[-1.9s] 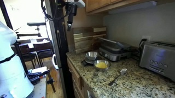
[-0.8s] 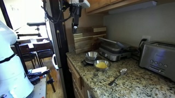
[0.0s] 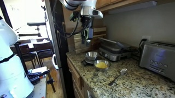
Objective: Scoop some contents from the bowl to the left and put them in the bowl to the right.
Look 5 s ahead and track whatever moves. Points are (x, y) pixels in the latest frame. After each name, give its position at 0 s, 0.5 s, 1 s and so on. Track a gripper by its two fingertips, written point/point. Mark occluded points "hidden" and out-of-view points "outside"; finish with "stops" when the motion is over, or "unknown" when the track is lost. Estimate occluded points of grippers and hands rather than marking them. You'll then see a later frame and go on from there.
metal spoon: (118, 76) (118, 76) (118, 76) (118, 76) (118, 76) (118, 76) (118, 76) (118, 76) (119, 77) (120, 78) (121, 80)
black robot gripper: (83, 44)/(88, 46) (90, 48)/(96, 51) (98, 54)/(108, 59) (104, 59)/(115, 65) (108, 64)/(121, 71) (114, 70)/(126, 77) (115, 74)/(127, 81) (114, 75)/(125, 80) (114, 75)/(123, 80) (118, 77)/(123, 80) (121, 78)/(123, 80)

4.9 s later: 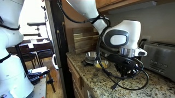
metal spoon: (121, 79) (121, 79) (119, 72) (115, 65) (104, 59) (99, 58) (99, 58) (100, 58) (103, 58) (104, 62) (105, 65)
black robot gripper: (121, 78)/(123, 80) (121, 78)/(123, 80) (119, 71)/(120, 72) (114, 64)/(116, 65) (104, 59)/(106, 60) (98, 59)/(100, 60) (98, 59)/(100, 60) (100, 59)/(101, 59) (102, 59)/(104, 59) (104, 63)/(105, 63) (105, 65)/(106, 65)

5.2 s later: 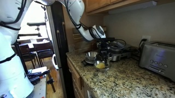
metal spoon: (106, 66) (106, 66) (106, 66) (105, 66) (105, 66) (105, 66) (103, 65) (104, 63) (104, 60) (103, 55) (99, 52)
black robot gripper: (105, 66)/(107, 66) (105, 66)/(107, 66) (105, 66)/(107, 66) (105, 67)/(106, 67) (105, 67)/(106, 67) (104, 67)/(106, 67) (103, 65)/(104, 65) (103, 64)/(104, 64) (103, 61)/(105, 61) (102, 56)/(104, 56) (99, 53)/(100, 53)

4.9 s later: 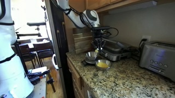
metal spoon: (100, 52) (97, 52) (97, 51) (96, 51) (96, 52) (96, 52) (97, 50) (97, 49) (98, 49) (100, 52) (101, 53)
black robot gripper: (99, 53)/(101, 53) (96, 53)/(98, 52) (96, 52)/(98, 52) (96, 52)/(97, 51) (96, 52)/(97, 51) (96, 52)/(97, 52) (96, 50)/(97, 50) (97, 49)/(98, 48) (98, 49)/(99, 48) (99, 52)/(100, 51) (100, 53)/(102, 52)

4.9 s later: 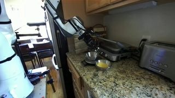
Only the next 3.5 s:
metal spoon: (101, 53) (103, 52) (107, 54) (113, 63) (119, 71) (122, 77) (124, 81) (123, 82)
black robot gripper: (100, 53)/(101, 53) (102, 53)/(104, 52) (106, 55)/(108, 55) (113, 63)/(115, 63) (119, 70)/(121, 71) (122, 77)/(124, 78) (122, 79)/(126, 81) (119, 75)/(128, 80)

